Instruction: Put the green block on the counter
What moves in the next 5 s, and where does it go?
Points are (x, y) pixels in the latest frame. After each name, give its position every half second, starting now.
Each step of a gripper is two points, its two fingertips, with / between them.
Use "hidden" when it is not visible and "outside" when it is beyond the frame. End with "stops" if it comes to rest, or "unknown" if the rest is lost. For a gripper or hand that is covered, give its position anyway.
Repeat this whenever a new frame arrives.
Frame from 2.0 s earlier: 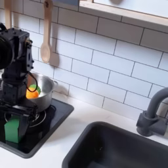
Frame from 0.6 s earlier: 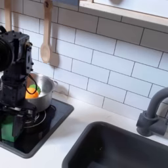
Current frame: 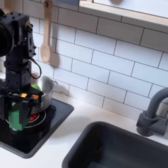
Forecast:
green block: (19, 117) (35, 126) (38, 132) (40, 139) (43, 146) (42, 147) (42, 148) stops
black robot gripper: (3, 119)/(23, 124) (20, 127)/(39, 131) (22, 134)/(41, 139) (25, 141)/(44, 147) (27, 148)/(46, 154) (25, 149)/(45, 155) (21, 149)/(45, 157) (18, 148)/(46, 158) (17, 148)/(47, 158) (18, 146)/(48, 156) (18, 144)/(49, 154)

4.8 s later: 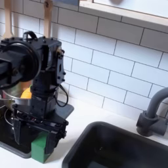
green block: (43, 149) (43, 149) (43, 149) (43, 149) (44, 149) (53, 150) (63, 150) (73, 151) (92, 167) hidden hidden
black robot gripper: (18, 144)/(49, 154) (19, 145)/(49, 154) (21, 145)/(51, 154) (25, 152)/(54, 162) (28, 154)/(52, 165) (38, 155)/(61, 165) (49, 155)/(70, 165) (60, 156)/(79, 165) (78, 167)/(98, 167) (80, 167)/(99, 167) (81, 167)/(101, 167)

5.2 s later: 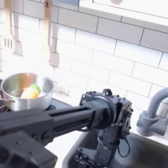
green block: hidden hidden hidden hidden hidden hidden (98, 153) (92, 139) (82, 124) (70, 122) (66, 124)
black robot gripper: (82, 167)/(101, 167) (81, 167)/(100, 167) (81, 167)/(100, 167) (81, 167)/(100, 167) (83, 167)/(102, 167) (85, 167)/(105, 167) (85, 160)/(105, 163) (81, 143)/(100, 150) (71, 129)/(90, 134) (60, 128)/(78, 132) (55, 133)/(74, 137)

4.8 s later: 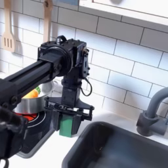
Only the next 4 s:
black robot gripper: (56, 130)/(74, 134) (52, 133)/(73, 137) (49, 125)/(73, 129) (46, 117)/(73, 120) (33, 119)/(62, 123) (18, 124)/(48, 128) outside outside outside

